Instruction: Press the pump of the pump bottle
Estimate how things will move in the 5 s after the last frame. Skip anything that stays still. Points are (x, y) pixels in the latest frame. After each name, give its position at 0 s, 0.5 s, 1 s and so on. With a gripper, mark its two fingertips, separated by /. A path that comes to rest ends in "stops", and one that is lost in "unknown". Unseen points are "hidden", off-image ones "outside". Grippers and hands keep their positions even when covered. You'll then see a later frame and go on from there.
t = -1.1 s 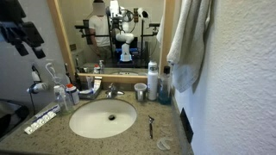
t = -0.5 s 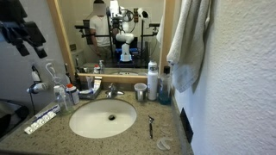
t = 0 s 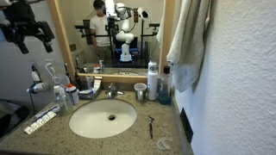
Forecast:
gripper: (51, 52)/(28, 53) (52, 62)/(34, 64) (60, 70)/(57, 70) (63, 74)/(62, 74) (60, 80)/(59, 80) (56, 85)/(56, 85) (59, 88)/(58, 88) (61, 87)/(60, 87) stops

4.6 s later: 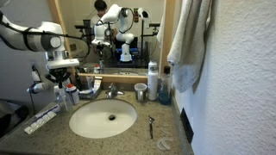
gripper: (62, 87)/(61, 88) (62, 88)/(61, 88) (62, 88)/(61, 88) (62, 88)/(61, 88) (62, 89)/(61, 89) (62, 89)/(61, 89) (62, 89)/(61, 89) (62, 89)/(61, 89) (61, 89)/(61, 89) (59, 85)/(58, 85) (57, 69)/(56, 69)

